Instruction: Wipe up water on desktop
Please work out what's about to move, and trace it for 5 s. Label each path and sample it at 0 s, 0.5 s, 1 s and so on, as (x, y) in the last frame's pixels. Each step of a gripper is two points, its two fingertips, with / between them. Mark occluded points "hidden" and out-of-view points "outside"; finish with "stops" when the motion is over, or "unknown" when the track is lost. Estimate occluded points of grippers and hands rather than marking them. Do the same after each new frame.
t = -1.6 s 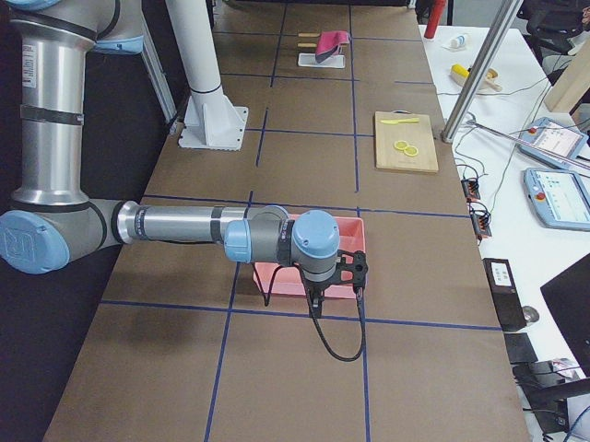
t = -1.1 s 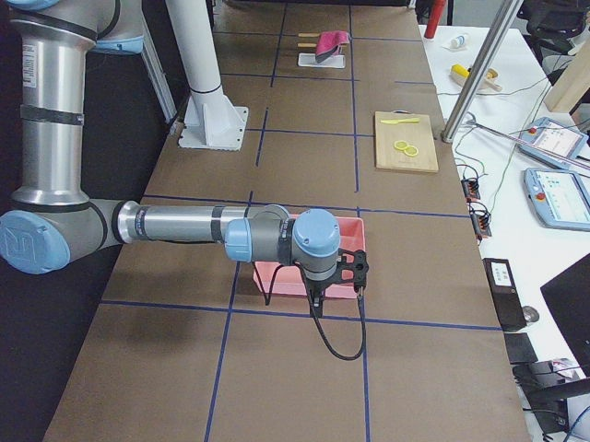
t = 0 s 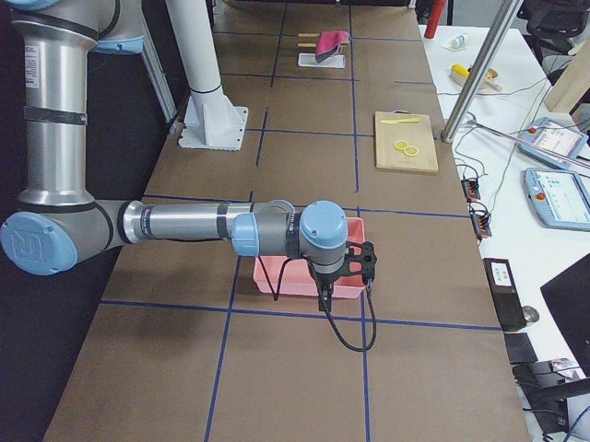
pink cloth: (331, 44) (331, 44) (331, 44) (331, 44) (331, 44) (331, 43) (332, 43) (335, 35) (341, 31) (344, 43) (348, 55)
robot's left gripper: (337, 5)/(337, 10) (339, 19)/(340, 23) (339, 28)/(339, 32) (337, 33)/(337, 37) (336, 36)/(336, 38) (333, 38)/(333, 39) (333, 37)/(333, 37) (336, 27)/(336, 27) (345, 12)/(345, 12) (354, 13)/(354, 13) (352, 40)/(352, 40)
robot's right gripper: (327, 269)/(326, 303) (327, 270)/(326, 304) (327, 271)/(326, 305) (328, 271)/(326, 305) (328, 271)/(327, 305) (329, 271)/(327, 304) (329, 270)/(328, 304) (329, 267)/(328, 301) (331, 254)/(332, 288) (351, 215)/(360, 244) (367, 156)/(375, 181)

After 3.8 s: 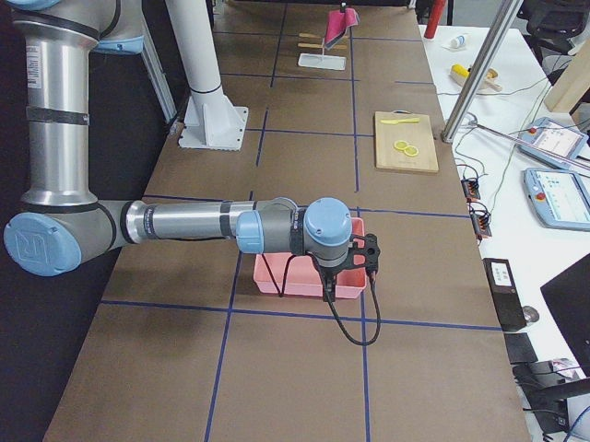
pink cloth: (339, 26) (343, 38) (346, 51) (350, 63) (345, 76) (339, 88) (335, 91) (331, 93) stops
robot's left gripper: (340, 18)/(340, 18) (352, 8)/(352, 8) (353, 29)/(354, 29) (349, 54)/(350, 54) (346, 65)/(346, 65) (342, 75)/(342, 75) (337, 78)/(337, 78) (332, 80)/(333, 80) stops
robot's right gripper: (330, 260)/(329, 294) (339, 236)/(347, 267) (364, 177)/(373, 204) (361, 127)/(371, 148) (330, 90)/(340, 107) (314, 82)/(326, 97) (313, 83)/(325, 97) (313, 84)/(325, 98) (313, 84)/(325, 98) (319, 89)/(322, 93) (320, 90)/(320, 91)

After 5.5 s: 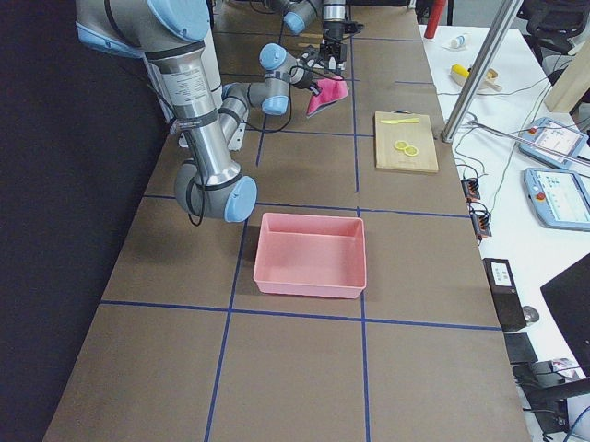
pink cloth: (326, 95) (322, 97) (314, 115) (305, 135) (297, 155) (307, 164) (316, 174) (326, 183) (319, 178) (311, 172) (304, 167)
robot's left gripper: (327, 76)/(337, 77) (340, 58)/(351, 60) (345, 37)/(352, 41) (347, 15)/(350, 21) (350, 5)/(353, 12) (350, 3)/(353, 9) stops
robot's right gripper: (320, 90)/(321, 91) (316, 93)/(316, 94) (305, 106)/(305, 107) (292, 124)/(293, 125) (296, 145)/(296, 146) (324, 168)/(324, 169) (346, 190)/(347, 191) (331, 182)/(332, 183) (299, 160)/(299, 161) (278, 145)/(278, 146) (295, 154)/(295, 154)

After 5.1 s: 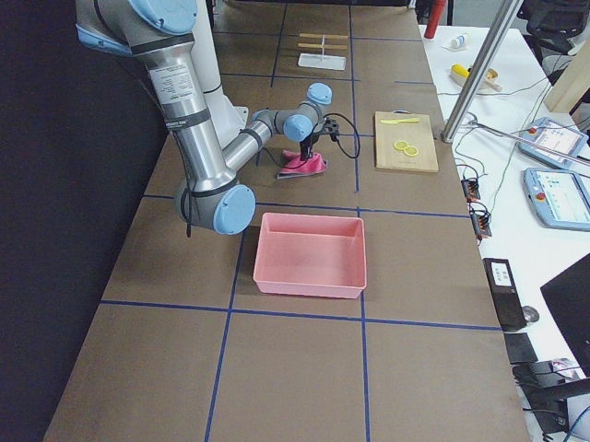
pink cloth: (302, 166) (320, 172) (336, 179) (330, 189) (325, 204) (321, 226) (316, 249) hidden hidden hidden hidden
robot's left gripper: outside/(353, 6) outside/(353, 5) outside/(350, 6) outside/(343, 2) outside outside outside outside outside outside/(332, 1) outside/(330, 2)
robot's right gripper: (299, 157)/(300, 158) (321, 176)/(321, 177) (335, 170)/(335, 171) (334, 170)/(335, 171) (325, 195)/(325, 196) (318, 209)/(320, 216) (315, 214)/(321, 239) (320, 249)/(326, 278) (321, 279)/(323, 314) (319, 287)/(320, 321) (319, 286)/(320, 321)

